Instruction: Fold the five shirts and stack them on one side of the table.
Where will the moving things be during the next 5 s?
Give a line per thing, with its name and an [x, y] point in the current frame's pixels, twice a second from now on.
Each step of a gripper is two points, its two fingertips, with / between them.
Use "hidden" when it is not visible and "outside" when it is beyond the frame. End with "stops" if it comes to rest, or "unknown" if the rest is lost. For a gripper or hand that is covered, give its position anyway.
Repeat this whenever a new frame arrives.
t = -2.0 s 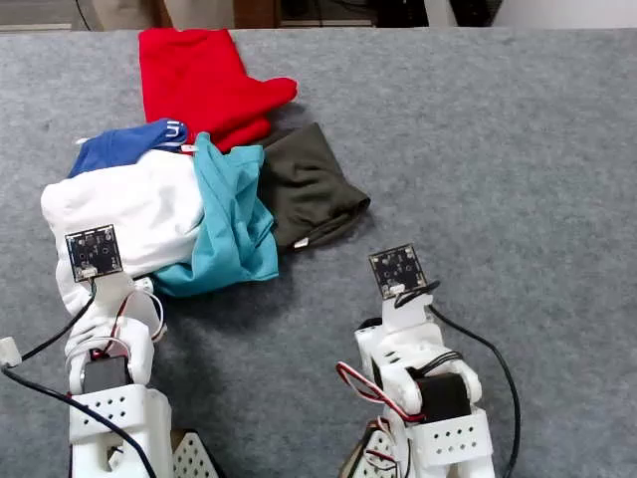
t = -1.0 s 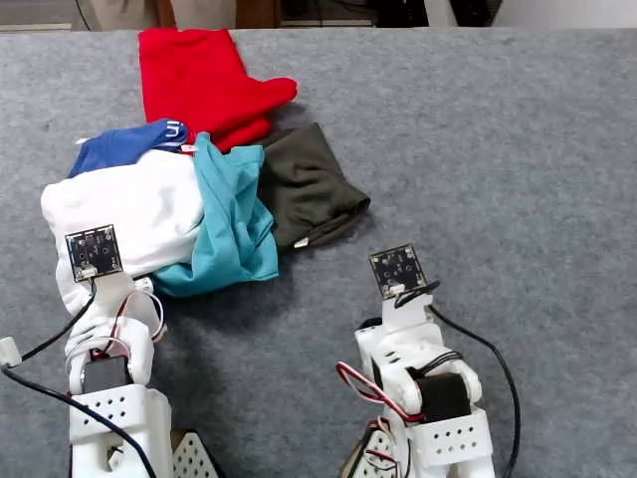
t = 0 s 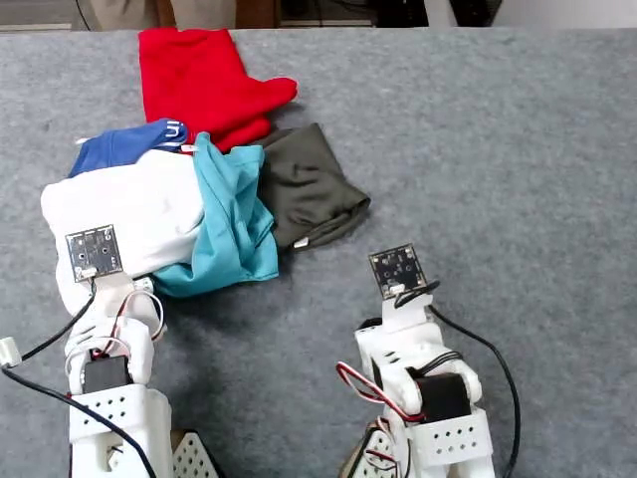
white printed shirt: [123, 224] [123, 224] [123, 224] [123, 224] [123, 224] [123, 224] [123, 224] [123, 224] [124, 226] [113, 218] [139, 191]
left gripper: [134, 302]/[123, 304] [134, 302]/[123, 304] [134, 302]/[123, 304] [134, 302]/[123, 304] [140, 312]/[129, 314] [97, 291]/[83, 293] [53, 269]/[36, 273] [43, 279]/[22, 291] [72, 259]/[56, 269] [49, 215]/[40, 223] [217, 169]/[207, 179]
right gripper: [372, 325]/[384, 323] [372, 325]/[384, 323] [372, 325]/[384, 323] [372, 325]/[384, 323] [372, 325]/[384, 323] [366, 325]/[380, 322] [361, 325]/[376, 321] [336, 325]/[358, 313] [351, 281]/[390, 261] [388, 237]/[444, 217] [453, 154]/[498, 139]

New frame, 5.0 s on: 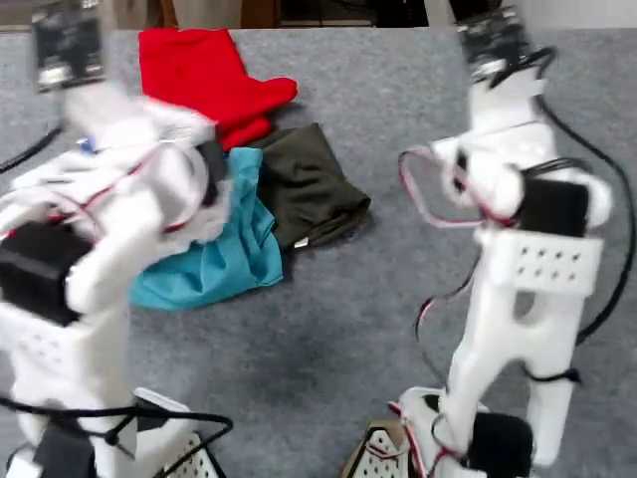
white printed shirt: [139, 191] [227, 259] [221, 265] [221, 265] [245, 259] [362, 243] [381, 243] [374, 245] [370, 245] stops
teal shirt: [208, 235] [206, 241] [206, 241] [206, 241] [206, 243] [208, 248] [209, 249] [206, 246] [160, 236] [105, 225] [119, 217]
blue shirt: [125, 172] [126, 183] [126, 183] [126, 183] [126, 183] [126, 183] [126, 183] [126, 183] [84, 183] [32, 183] [25, 187]
dark olive shirt: [302, 188] [302, 188] [302, 188] [302, 188] [302, 188] [302, 188] [302, 188] [302, 188] [248, 188] [181, 187] [171, 183]
left gripper: [217, 169]/[207, 179] [456, 164]/[423, 169] [201, 106]/[154, 124] [123, 194]/[84, 216] [94, 225]/[58, 246] [132, 211]/[100, 227] [242, 169]/[207, 184] [262, 169]/[241, 177] [172, 156]/[158, 163] [62, 137]/[52, 144] [231, 92]/[197, 122]
right gripper: [453, 154]/[498, 139] [518, 189]/[562, 184] [346, 231]/[383, 209] [321, 256]/[341, 241] [370, 216]/[381, 207] [511, 199]/[522, 197] [505, 235]/[519, 236] [482, 262]/[498, 264] [474, 267]/[490, 269] [468, 267]/[484, 269] [466, 267]/[482, 269]

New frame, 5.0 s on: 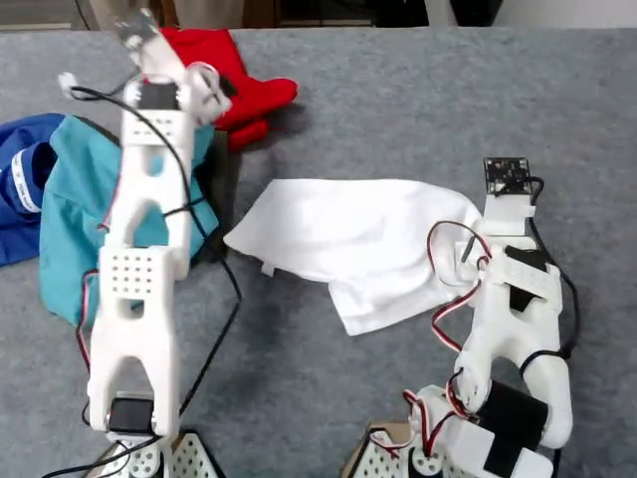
teal shirt: [119, 217] [119, 217] [118, 222] [114, 224] [111, 227] [103, 237] [96, 239] stops
dark olive shirt: [171, 183] [164, 180] [145, 154] [137, 148] [131, 155] [85, 146] [40, 134] [68, 132] [80, 131] stops
red shirt: [205, 94] [203, 97] [204, 99] [204, 99] [205, 100] [205, 100] [205, 100] [205, 100] [206, 106] [205, 115] [201, 123]
left gripper: [231, 92]/[197, 122] [197, 137]/[183, 145] [108, 112]/[98, 122] [197, 123]/[185, 133] [201, 155]/[183, 161] [105, 142]/[94, 151] [41, 122]/[29, 133] [174, 132]/[151, 152] [220, 143]/[202, 158] [140, 139]/[129, 148] [16, 124]/[6, 134]
right gripper: [466, 267]/[482, 269] [466, 267]/[482, 269] [466, 267]/[482, 269] [466, 267]/[482, 269] [466, 267]/[482, 269] [466, 267]/[482, 269] [466, 267]/[482, 269] [466, 267]/[482, 269] [466, 267]/[482, 269] [459, 268]/[475, 269] [447, 271]/[463, 270]

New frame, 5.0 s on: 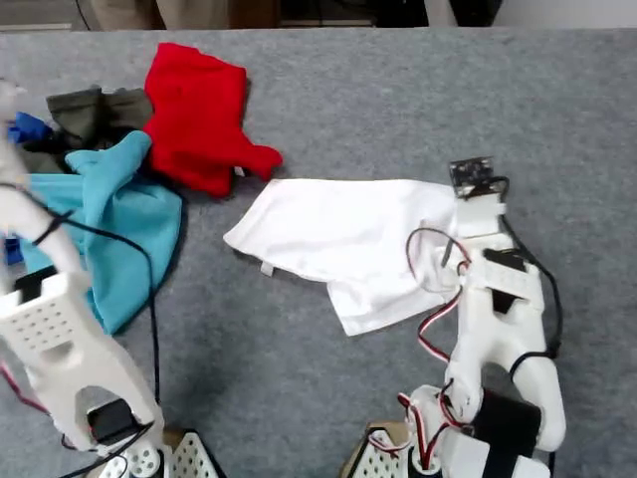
white printed shirt: [365, 246] [365, 246] [365, 246] [365, 246] [365, 246] [365, 246] [365, 246] [357, 241] [348, 235] [304, 217] [307, 223]
dark olive shirt: [82, 131] [82, 131] [82, 131] [90, 131] [97, 127] stops
red shirt: [201, 123] [194, 119] [187, 114] [70, 115] [42, 197] [28, 231] stops
left gripper: [16, 124]/[6, 134] [81, 119]/[71, 129] [145, 114]/[135, 124] [22, 88]/[12, 100] [52, 191]/[42, 199] [161, 197]/[114, 231] [271, 226]/[239, 251] [239, 185]/[219, 202] [207, 144]/[199, 152] [167, 108]/[158, 117] [161, 138]/[152, 147]
right gripper: [447, 271]/[463, 270] [445, 272]/[461, 270] [444, 273]/[459, 271] [443, 273]/[459, 271] [446, 262]/[461, 260] [446, 269]/[460, 263] [444, 281]/[458, 275] [451, 288]/[465, 282] [458, 295]/[472, 289] [410, 301]/[434, 285] [357, 295]/[380, 276]

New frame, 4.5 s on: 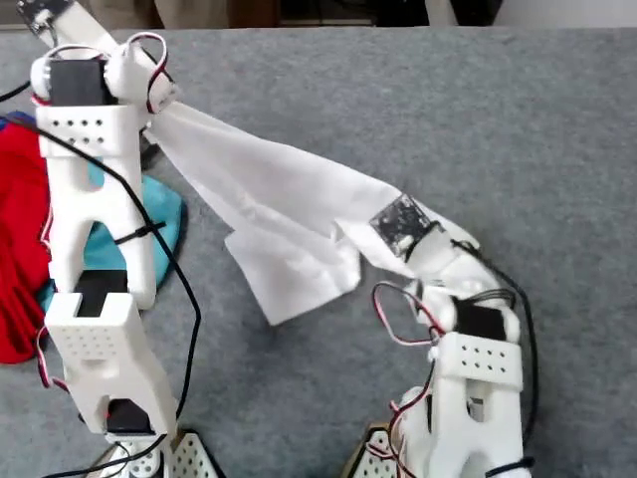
white printed shirt: [304, 217] [307, 223] [311, 229] [311, 229] [311, 229] [317, 234] [317, 237] [317, 237] [317, 237] [317, 238] [309, 220]
left gripper: [167, 108]/[158, 117] [161, 138]/[152, 147] [154, 169]/[146, 177] [159, 192]/[151, 201] [169, 211]/[161, 219] [171, 215]/[163, 223] [172, 220]/[164, 228] [172, 220]/[164, 228] [172, 220]/[164, 228] [172, 220]/[164, 228] [163, 197]/[155, 205]
right gripper: [410, 301]/[434, 285] [357, 295]/[380, 276] [304, 289]/[326, 267] [356, 245]/[368, 235] [413, 227]/[427, 215] [346, 315]/[366, 291] [323, 329]/[340, 304] [323, 327]/[339, 304] [325, 322]/[338, 307] [329, 317]/[338, 306] [366, 262]/[375, 252]

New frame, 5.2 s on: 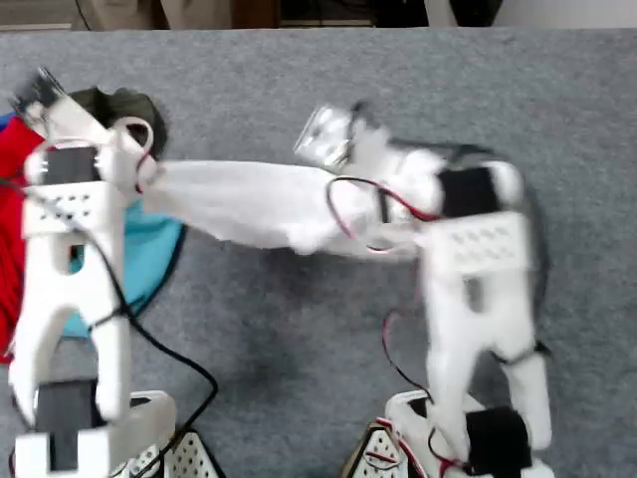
white printed shirt: [304, 207] [334, 237] [365, 266] [375, 293] [364, 309] [363, 313] [363, 313] [363, 313] [363, 313] [363, 312] [366, 299]
left gripper: [156, 181]/[148, 190] [182, 201]/[174, 210] [208, 220]/[200, 230] [238, 241]/[228, 251] [246, 216]/[215, 241] [227, 212]/[186, 240] [226, 251]/[185, 271] [248, 276]/[214, 290] [252, 267]/[233, 278] [247, 258]/[237, 266] [238, 218]/[229, 227]
right gripper: [390, 227]/[400, 217] [468, 181]/[481, 174] [546, 135]/[561, 131] [524, 153]/[537, 149] [440, 226]/[452, 220] [433, 245]/[446, 240] [437, 246]/[450, 242] [437, 245]/[450, 241] [437, 245]/[450, 241] [438, 243]/[451, 239] [459, 223]/[472, 219]

